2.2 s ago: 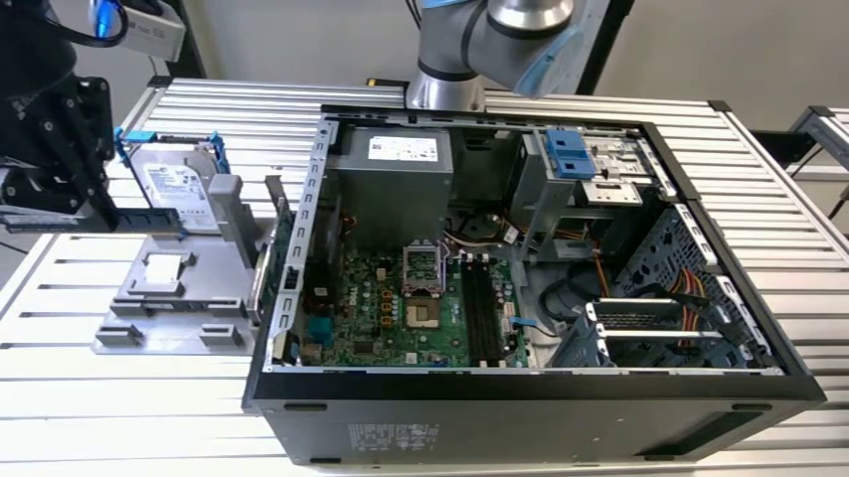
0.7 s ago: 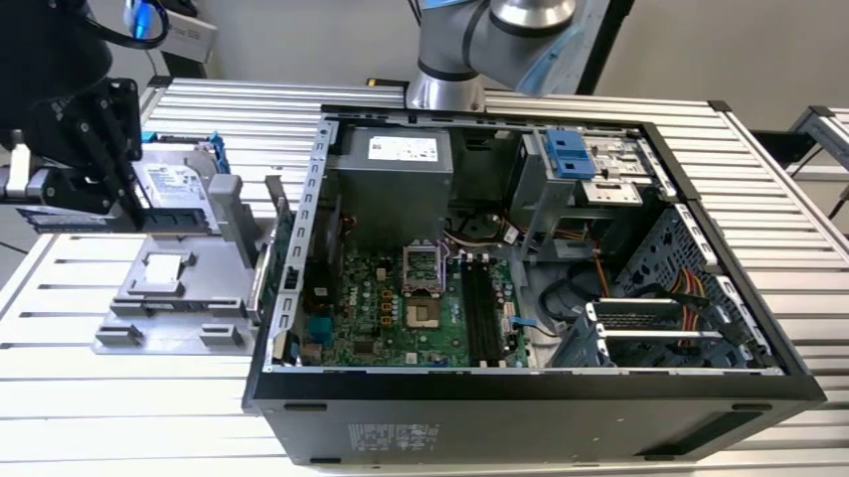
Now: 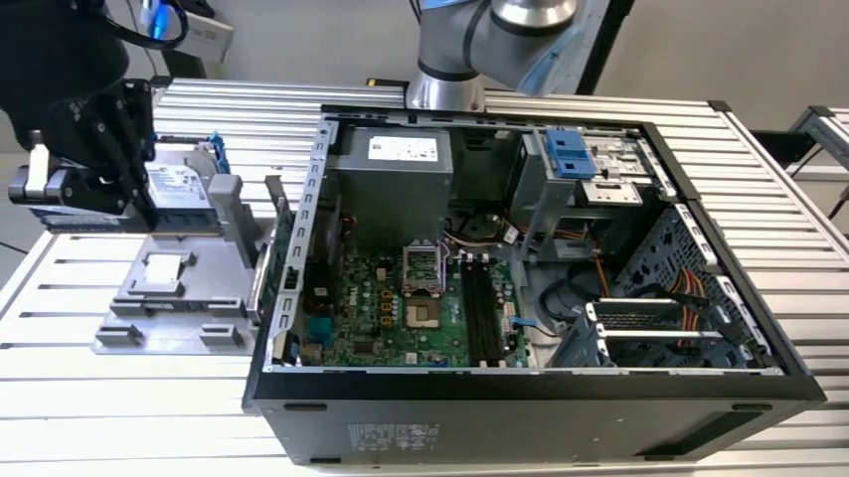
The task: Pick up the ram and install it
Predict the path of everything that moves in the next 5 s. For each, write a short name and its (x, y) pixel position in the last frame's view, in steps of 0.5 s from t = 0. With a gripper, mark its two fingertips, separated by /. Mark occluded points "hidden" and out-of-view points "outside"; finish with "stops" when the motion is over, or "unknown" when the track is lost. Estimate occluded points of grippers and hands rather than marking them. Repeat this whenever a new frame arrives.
RAM stick: (130, 220) (137, 220) (146, 220) (155, 221) (163, 221) (171, 221) (178, 221) (186, 221) (195, 221) (203, 221) (211, 221)
gripper: (146, 224)/(146, 224) (154, 224)/(154, 224) (162, 224)/(162, 224) (170, 224)/(170, 224) (178, 224)/(178, 224) (186, 224)/(186, 224) (193, 224)/(193, 224) (201, 224)/(201, 224) (209, 224)/(209, 224) (218, 224)/(218, 224) (227, 224)/(227, 224)

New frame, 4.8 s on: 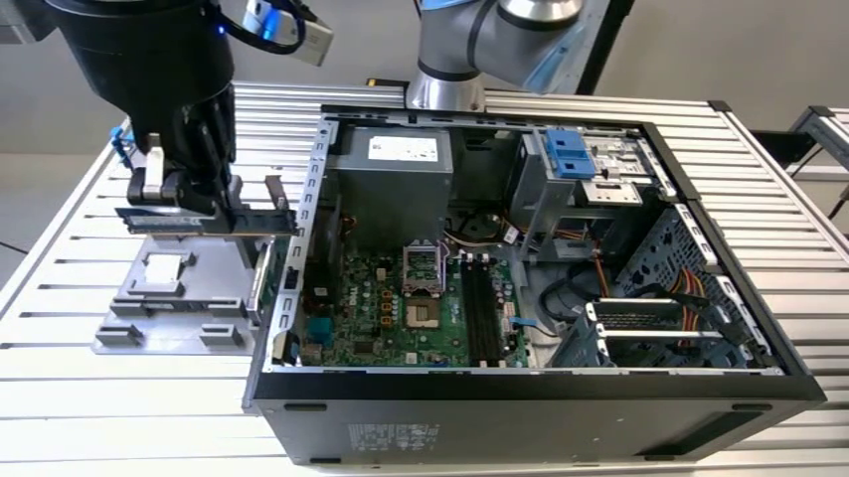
RAM stick: (208, 221) (216, 222) (223, 222) (231, 222) (239, 223) (248, 223) (257, 223) (269, 223) (282, 223) (292, 223) (302, 223)
gripper: (225, 224)/(225, 224) (228, 224)/(228, 224) (229, 224)/(229, 224) (243, 224)/(243, 224) (253, 225)/(253, 225) (264, 225)/(264, 225) (275, 225)/(275, 225) (287, 225)/(287, 225) (297, 225)/(297, 225) (307, 225)/(307, 225) (317, 225)/(317, 225)

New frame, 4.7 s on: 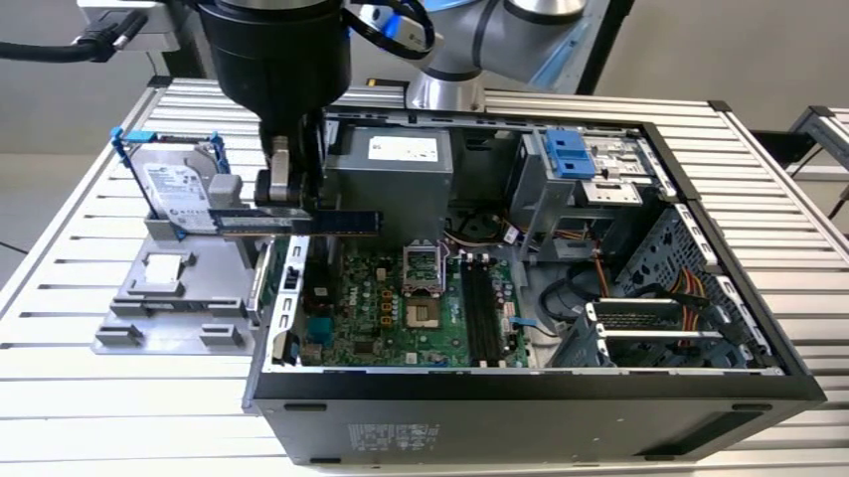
RAM stick: (296, 223) (306, 223) (317, 223) (327, 223) (337, 223) (347, 223) (357, 223) (366, 223) (377, 223) (386, 223) (394, 223)
gripper: (311, 225)/(311, 225) (321, 225)/(321, 225) (331, 225)/(331, 225) (339, 225)/(339, 225) (348, 225)/(348, 225) (359, 226)/(359, 226) (371, 226)/(371, 226) (382, 226)/(382, 226) (392, 226)/(392, 226) (400, 226)/(400, 226) (407, 226)/(407, 226)

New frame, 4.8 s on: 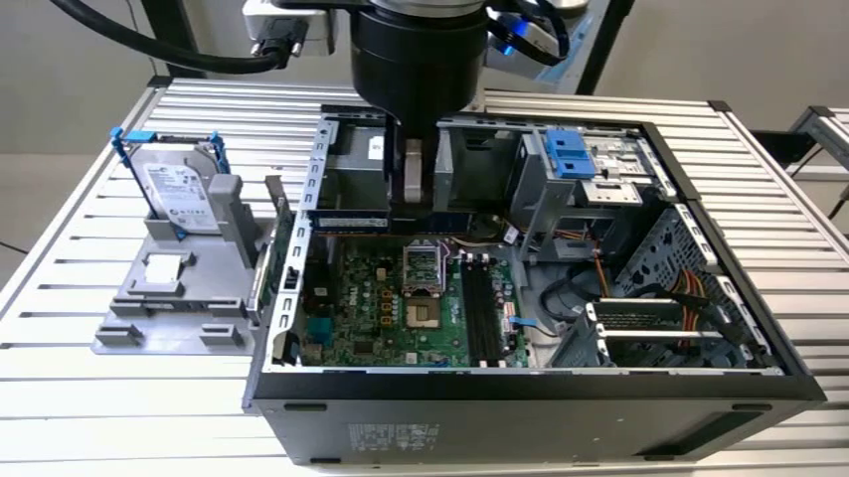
RAM stick: (391, 223) (399, 223) (406, 224) (414, 224) (420, 224) (425, 224) (430, 224) (435, 224) (440, 224) (447, 224) (455, 224)
gripper: (404, 226)/(404, 226) (411, 226)/(411, 226) (418, 226)/(418, 226) (425, 226)/(425, 226) (431, 226)/(431, 226) (436, 226)/(436, 226) (441, 226)/(441, 226) (447, 226)/(447, 226) (453, 226)/(453, 226) (459, 226)/(459, 226) (465, 226)/(465, 226)

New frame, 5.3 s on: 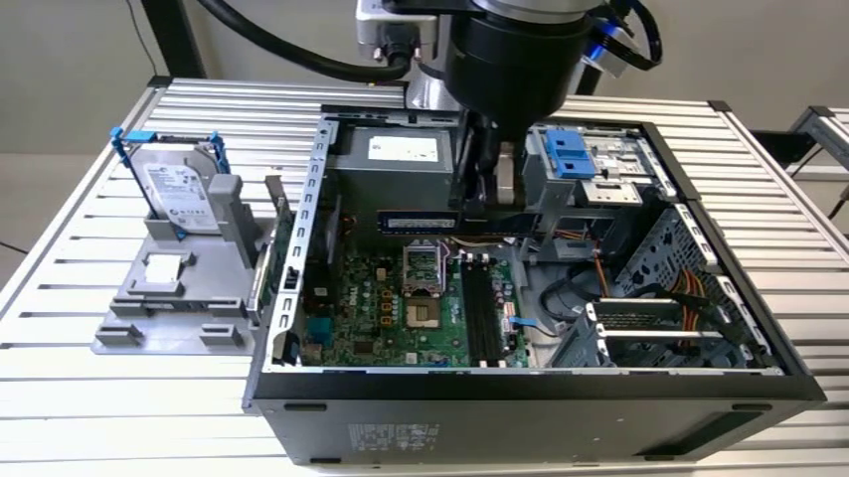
RAM stick: (459, 224) (464, 221) (469, 218) (474, 214) (479, 211) (482, 207) (486, 203) (490, 199) (494, 196) (499, 193) (503, 191)
gripper: (470, 227)/(470, 227) (479, 226)/(479, 226) (485, 224)/(485, 224) (489, 221)/(489, 221) (490, 215)/(490, 215) (492, 209)/(492, 209) (495, 205)/(495, 205) (499, 202)/(499, 202) (504, 199)/(504, 199) (508, 196)/(508, 196) (512, 193)/(512, 193)

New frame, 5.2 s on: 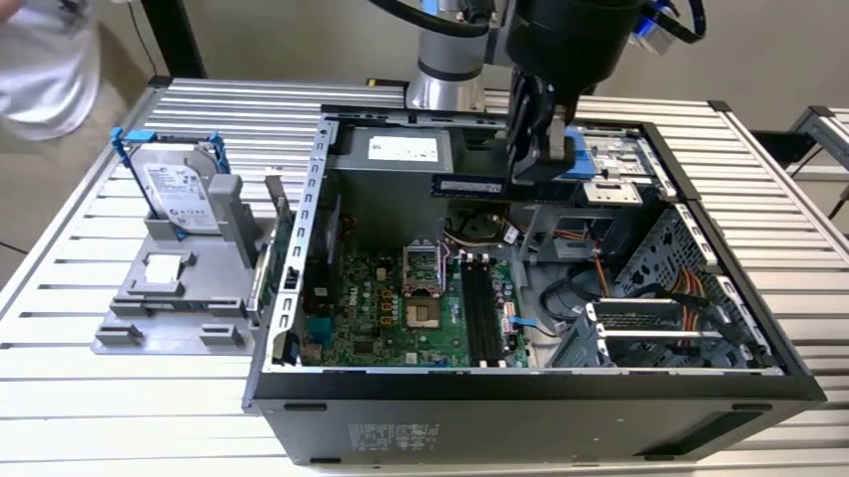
RAM stick: (504, 189) (508, 187) (512, 185) (516, 184) (520, 183) (525, 183) (529, 183) stops
gripper: (514, 192)/(514, 192) (517, 189)/(517, 189) (521, 187)/(521, 187) (525, 186)/(525, 186) (529, 186)/(529, 186) (535, 187)/(535, 187) stops

